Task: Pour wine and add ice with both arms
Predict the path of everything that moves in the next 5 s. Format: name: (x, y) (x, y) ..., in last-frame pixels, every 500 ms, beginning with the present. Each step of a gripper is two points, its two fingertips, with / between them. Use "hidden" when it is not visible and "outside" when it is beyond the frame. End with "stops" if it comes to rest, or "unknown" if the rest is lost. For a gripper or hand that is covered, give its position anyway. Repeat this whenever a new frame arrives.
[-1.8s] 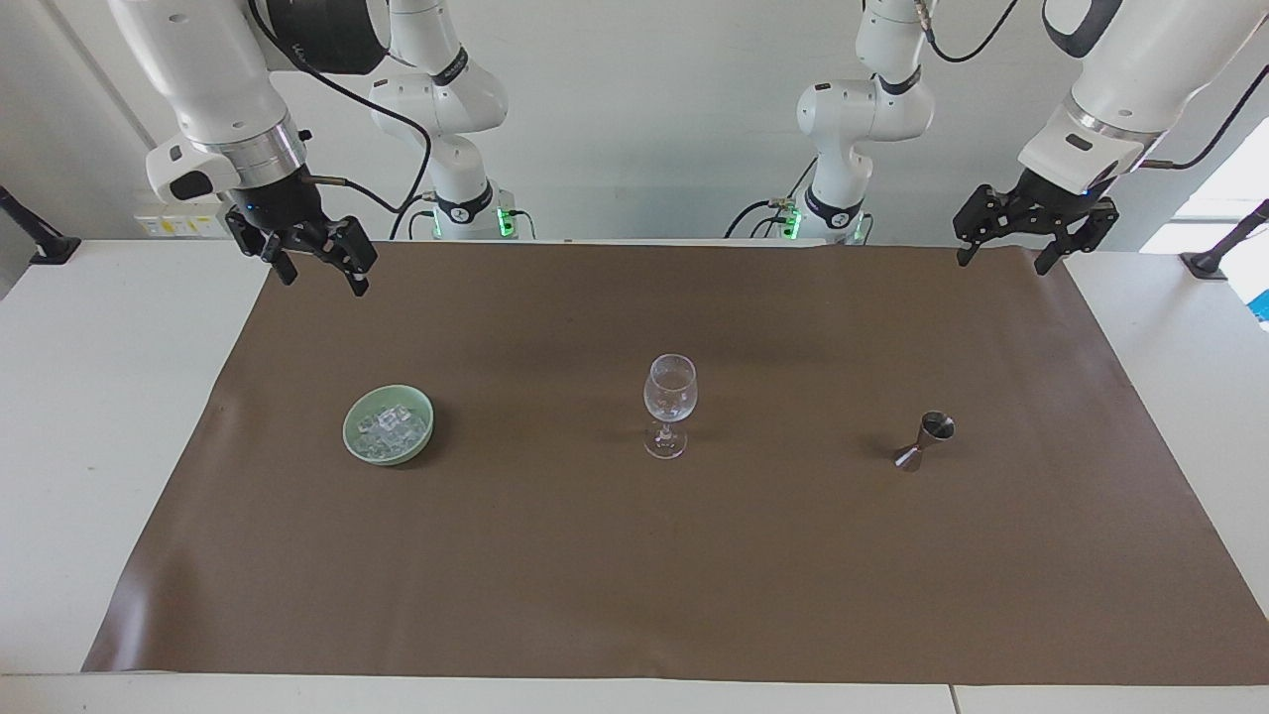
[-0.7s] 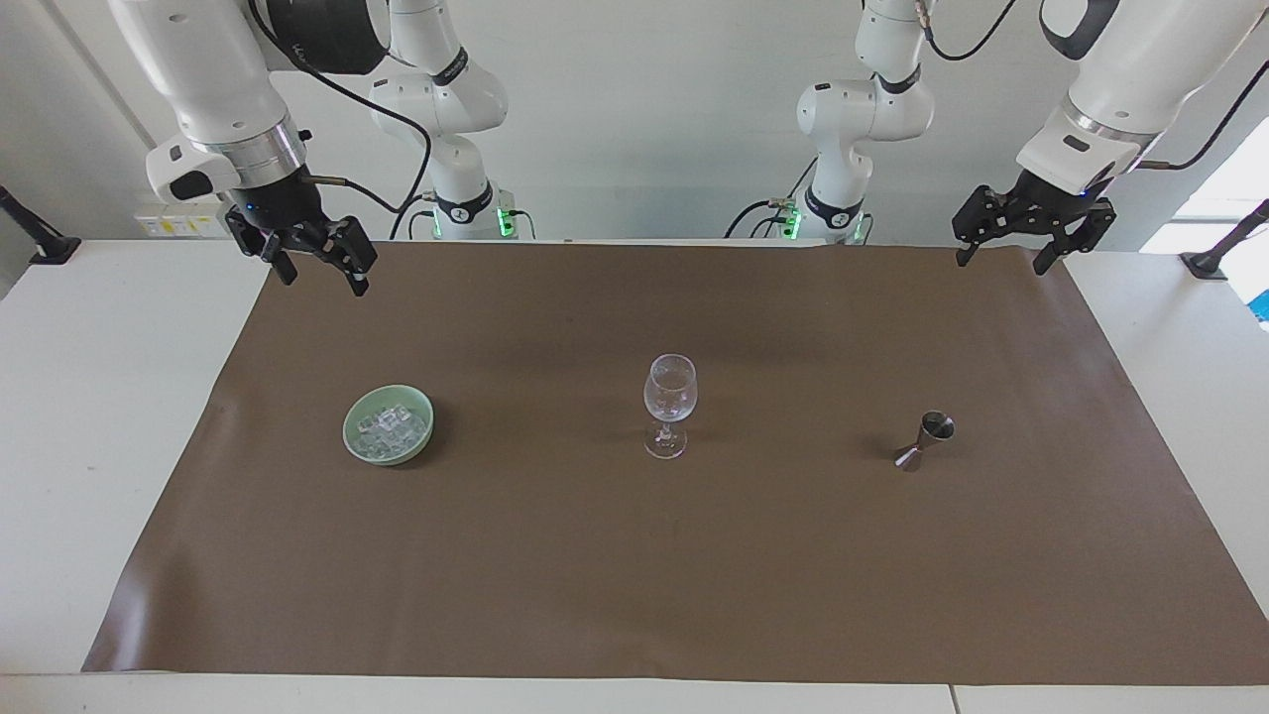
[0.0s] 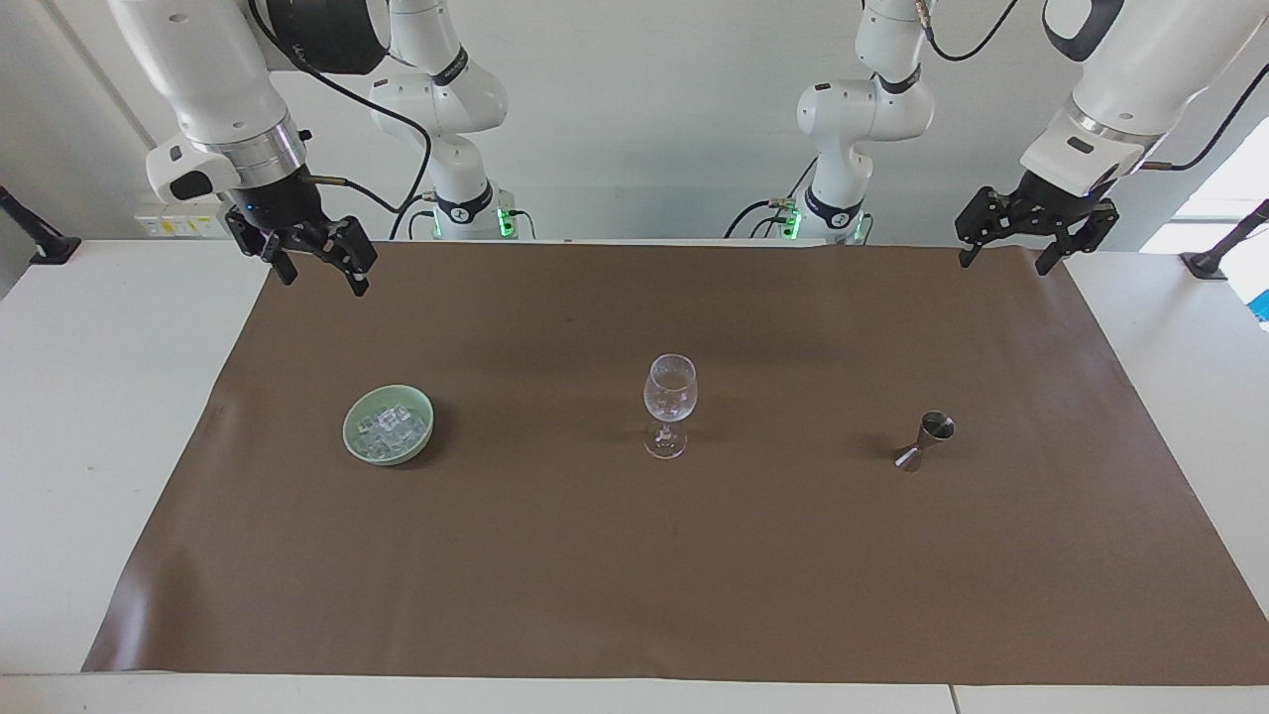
robot's left gripper: (968, 262)/(1040, 268) (966, 262)/(1037, 269) (970, 267)/(1043, 273) (970, 270)/(1043, 277) (973, 271)/(1045, 277) (981, 270)/(1054, 276) (1011, 288)/(1086, 292) (1023, 355)/(1090, 354) (1017, 385)/(1061, 368) (1037, 428)/(1052, 394) (1047, 447)/(1049, 405)

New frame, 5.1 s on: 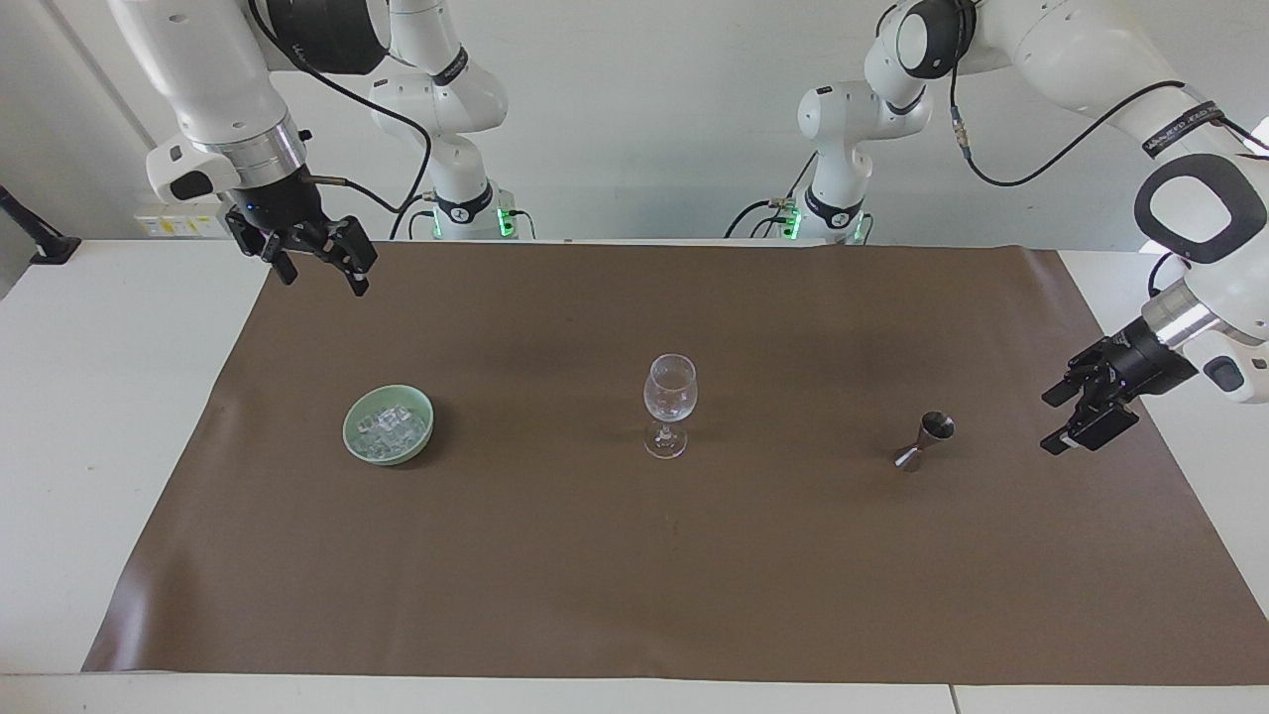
robot's left gripper: (1050, 447)/(1051, 404) (1057, 447)/(1038, 398) (1070, 466)/(1036, 414) (1072, 478)/(1031, 424) (1055, 481)/(1013, 427) (1037, 479)/(997, 426) (1008, 478)/(975, 425) (994, 473)/(964, 422) (970, 465)/(940, 417) (954, 460)/(924, 413) (938, 465)/(907, 418)

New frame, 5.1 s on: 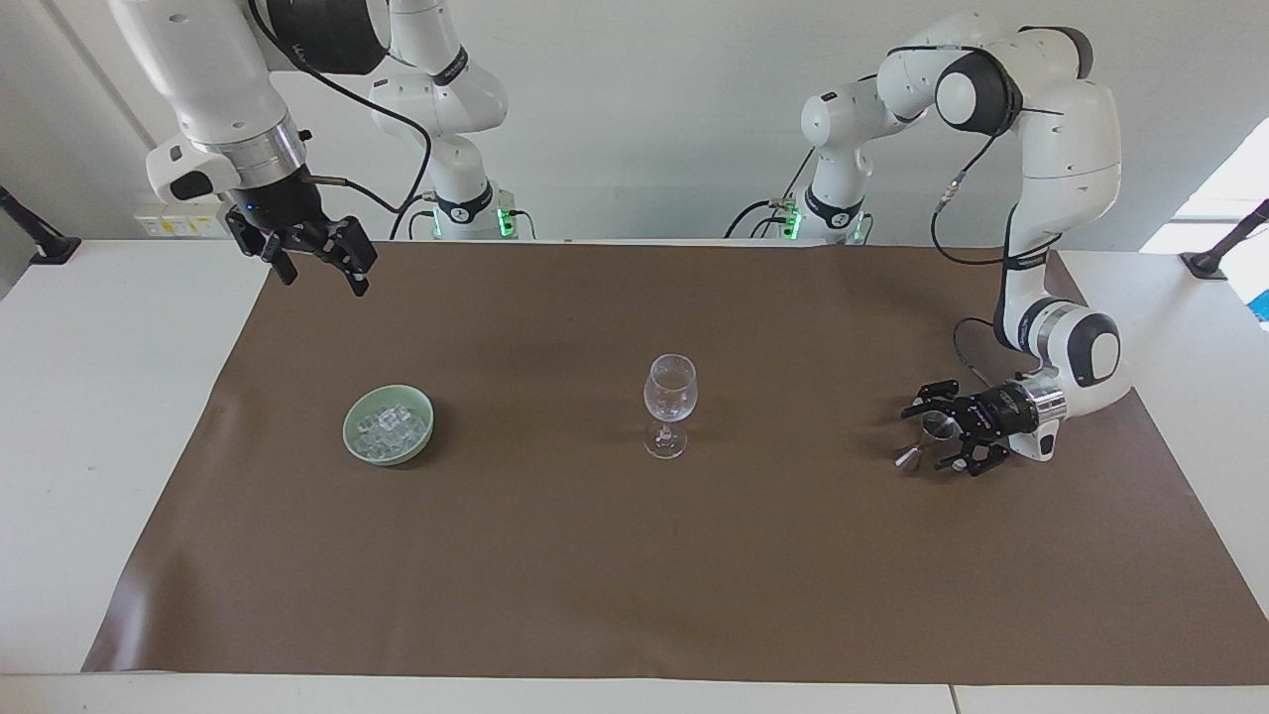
steel jigger: (924, 440) (926, 440) (922, 436) (932, 436) (948, 422) (937, 407) (915, 398) (889, 392) (856, 385) (801, 374) (762, 365)
robot's left gripper: (938, 465)/(907, 418) (933, 462)/(907, 423) (921, 450)/(913, 438) (930, 451)/(922, 439) (944, 440)/(935, 427) (932, 424)/(924, 411) (906, 416)/(898, 403) (885, 409)/(877, 396) (850, 404)/(843, 391) (795, 392)/(788, 380) (759, 382)/(752, 371)

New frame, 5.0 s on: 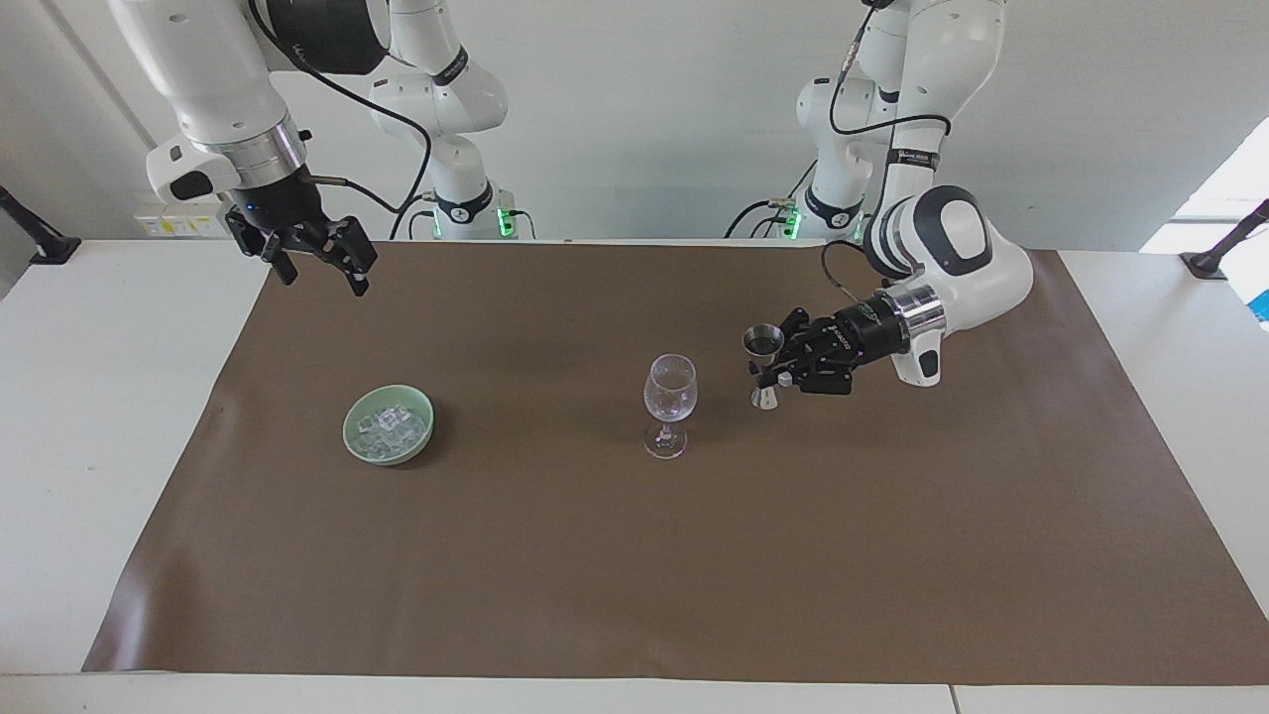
steel jigger: (763, 365) (742, 367) (720, 369) (732, 381) (724, 385) (724, 387) (723, 389) (718, 389) stops
robot's left gripper: (761, 383)/(754, 371) (739, 385)/(732, 374) (719, 387)/(713, 378) (730, 399)/(724, 390) (723, 402)/(718, 395) (723, 403)/(719, 398) (712, 401)/(710, 397) (718, 405)/(716, 401) (715, 406)/(714, 404) stops

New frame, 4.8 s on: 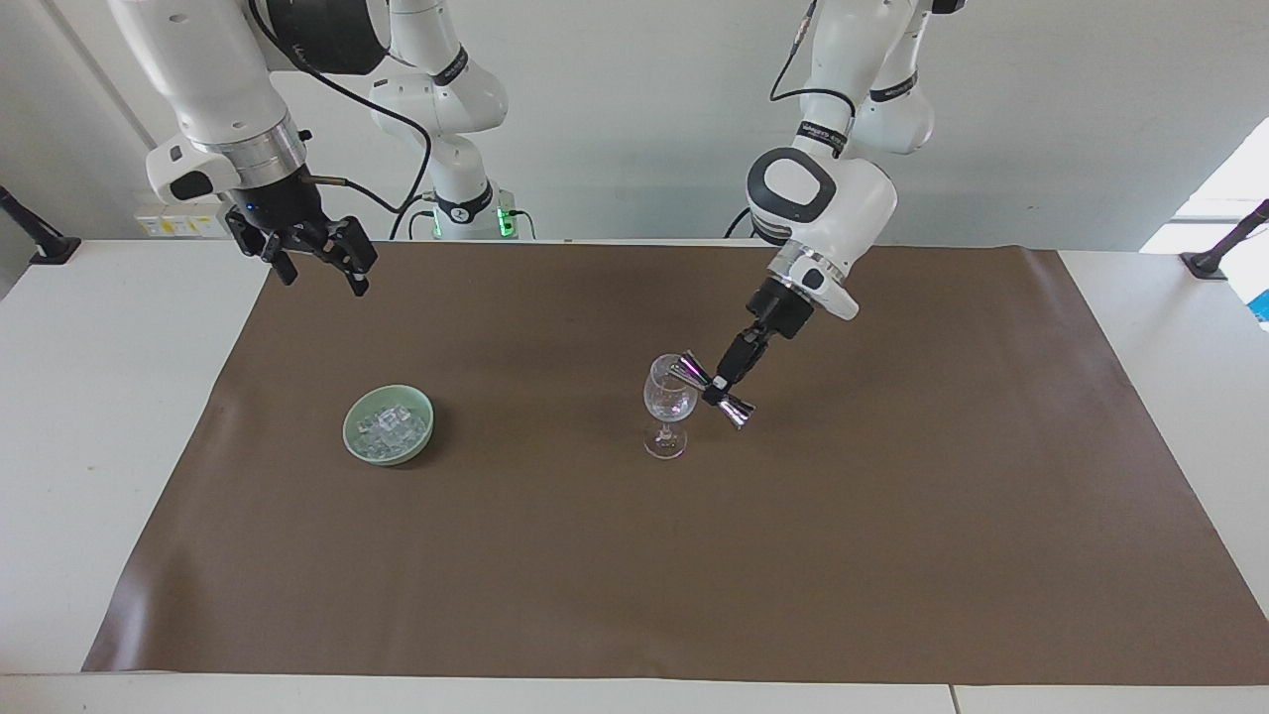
steel jigger: (712, 389) (708, 387) (706, 385) (707, 384) (706, 382) (704, 380) (709, 380) (752, 393) (826, 400) (876, 396) (906, 410)
robot's left gripper: (710, 402)/(712, 402) (703, 398)/(707, 399) (702, 396)/(706, 398) (704, 394)/(709, 397) (701, 392)/(707, 395) (702, 390)/(708, 393) (713, 393)/(716, 395) (758, 411)/(755, 410) (822, 419)/(815, 414) (886, 418)/(877, 409) (923, 436)/(913, 425)

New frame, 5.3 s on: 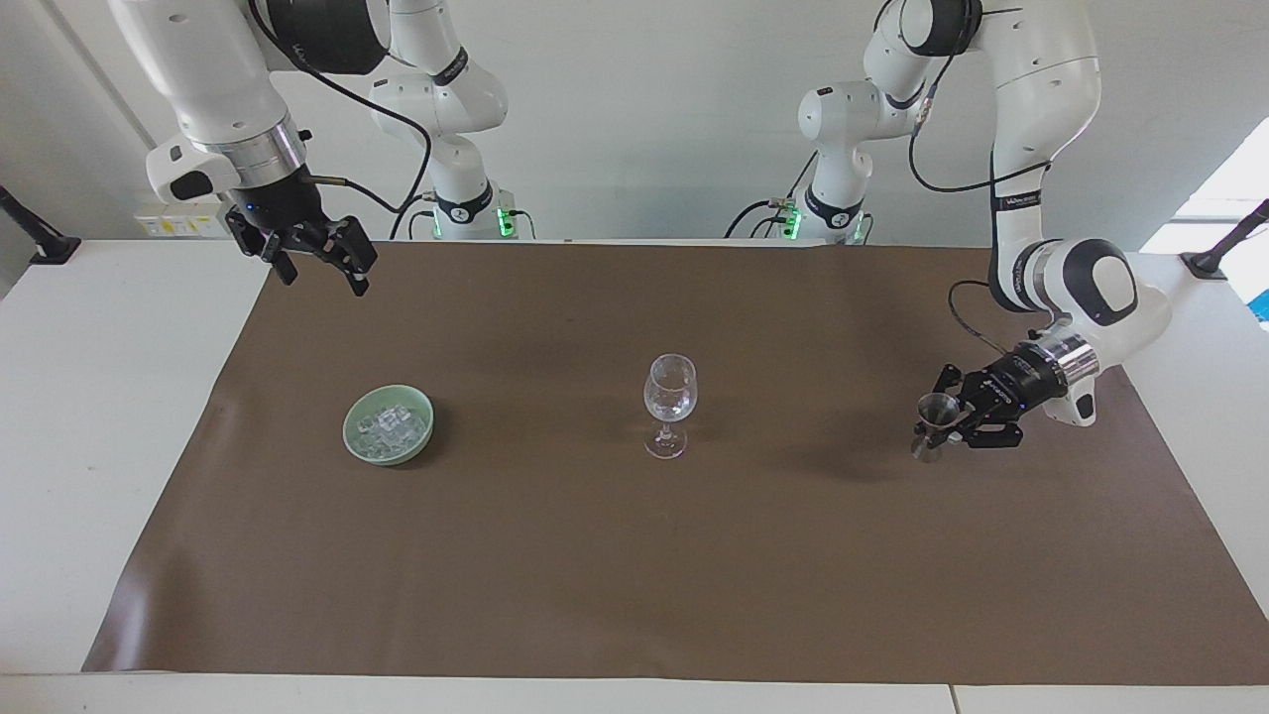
steel jigger: (932, 424) (942, 435) (949, 445) (945, 443) (942, 445) (942, 446) (942, 444) stops
robot's left gripper: (934, 448)/(923, 436) (952, 464)/(942, 452) (949, 461)/(939, 449) (939, 461)/(930, 450) (939, 462)/(929, 450) (937, 463)/(928, 451) (939, 461)/(929, 449) (942, 459)/(933, 449) (947, 458)/(938, 448) (959, 464)/(938, 441) (986, 469)/(945, 427)

